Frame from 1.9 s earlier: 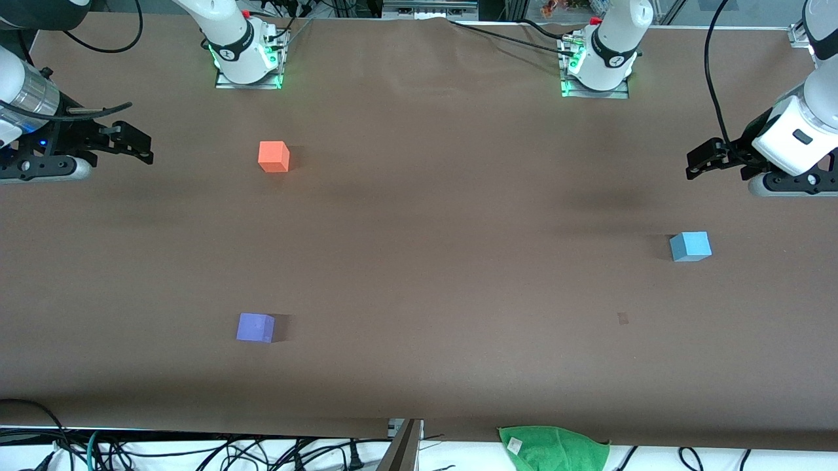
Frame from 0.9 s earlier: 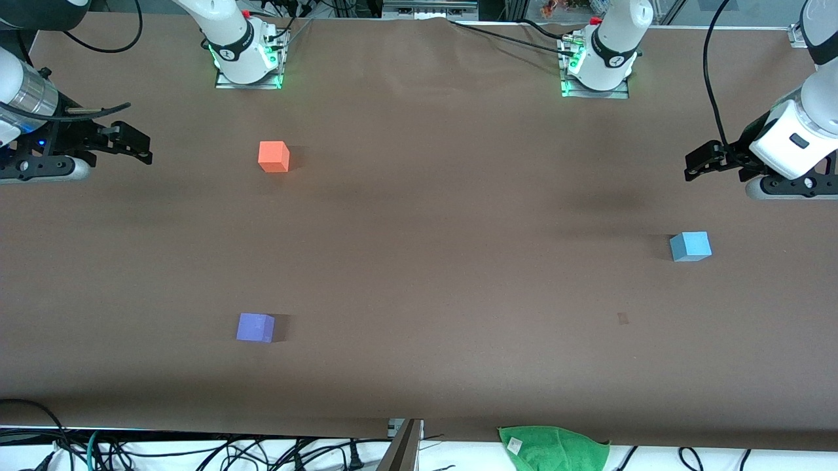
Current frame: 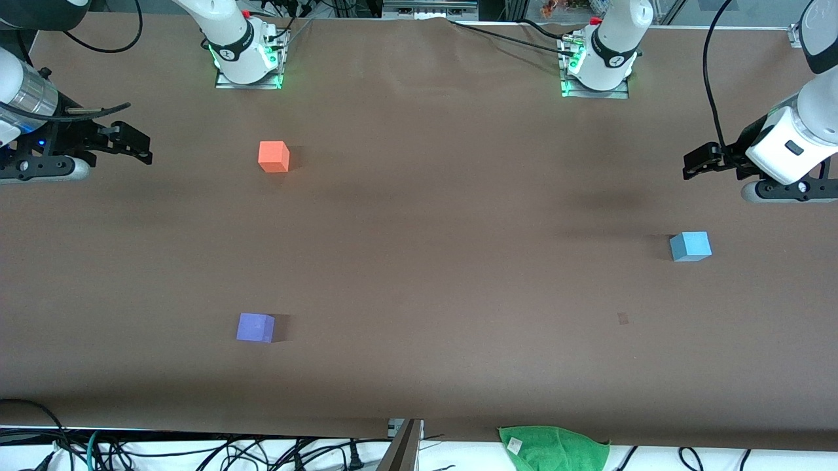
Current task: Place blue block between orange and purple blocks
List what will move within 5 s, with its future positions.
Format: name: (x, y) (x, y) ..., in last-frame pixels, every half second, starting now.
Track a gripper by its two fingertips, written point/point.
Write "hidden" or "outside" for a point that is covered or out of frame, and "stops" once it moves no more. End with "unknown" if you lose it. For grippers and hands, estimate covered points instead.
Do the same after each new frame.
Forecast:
light blue block: (690, 246) (690, 246) (690, 246) (690, 246) (690, 246) (690, 246) (689, 245) (687, 244) (654, 240) (585, 232) hidden
robot's left gripper: (687, 174)/(736, 174) (703, 191)/(750, 188) (696, 240)/(738, 238) (688, 248)/(726, 247) (677, 250)/(714, 249) (675, 249)/(711, 248) (676, 250)/(698, 249) (677, 251)/(700, 251) (650, 239)/(676, 238) (527, 223)/(552, 222) (432, 225)/(455, 224)

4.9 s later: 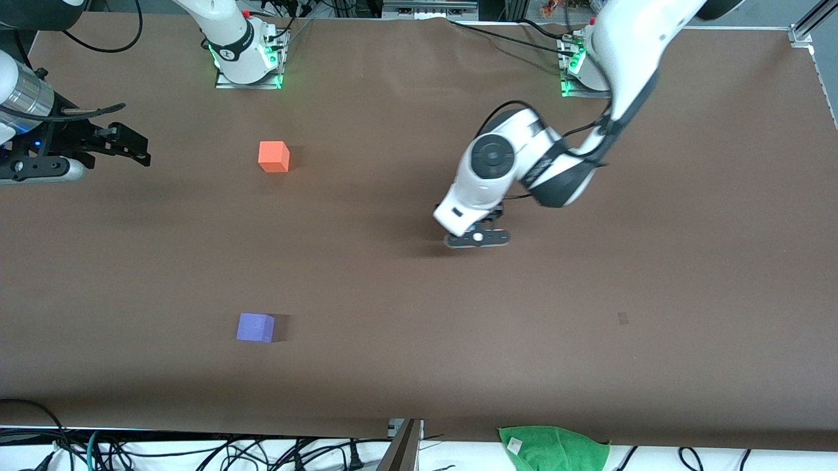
light blue block: hidden hidden hidden (427, 225) (427, 225) (427, 225) (422, 227) (398, 234) (375, 242) (341, 247) (285, 238)
robot's left gripper: (450, 222)/(473, 221) (416, 228)/(438, 228) (410, 234)/(444, 233) (461, 220)/(502, 215) (576, 214)/(627, 210) (664, 207)/(718, 207) (705, 191)/(755, 191) (704, 164)/(760, 166) (701, 167)/(756, 168) (698, 166)/(752, 166) (692, 164)/(747, 165)
robot's right gripper: (96, 164)/(146, 162) (97, 170)/(147, 168) (115, 176)/(162, 173) (149, 203)/(191, 199) (220, 207)/(258, 206) (349, 211)/(386, 217) (406, 224)/(440, 231) (413, 221)/(446, 226) (409, 234)/(431, 237) (327, 252)/(351, 253) (261, 236)/(284, 236)

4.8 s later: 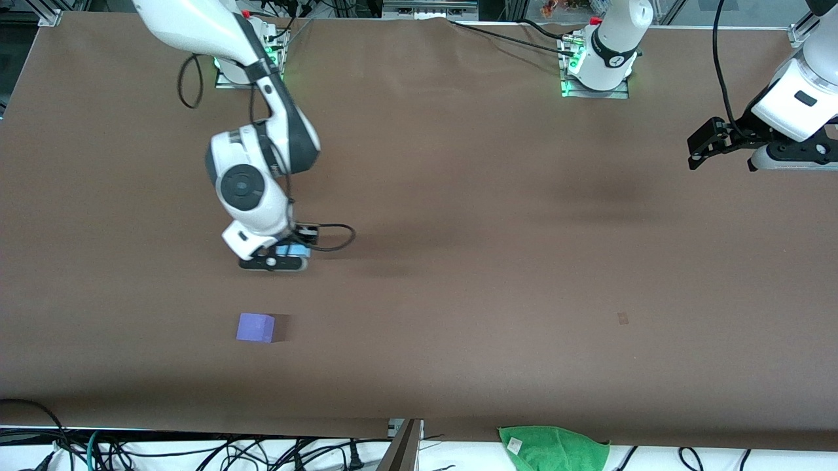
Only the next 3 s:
light blue block: (293, 243) (275, 232) (269, 229) stops
robot's right gripper: (282, 243)/(306, 244) (260, 230)/(282, 230) (256, 230)/(278, 230) (247, 230)/(281, 231) (226, 225)/(266, 226) (178, 202)/(225, 205) (102, 162)/(149, 163)

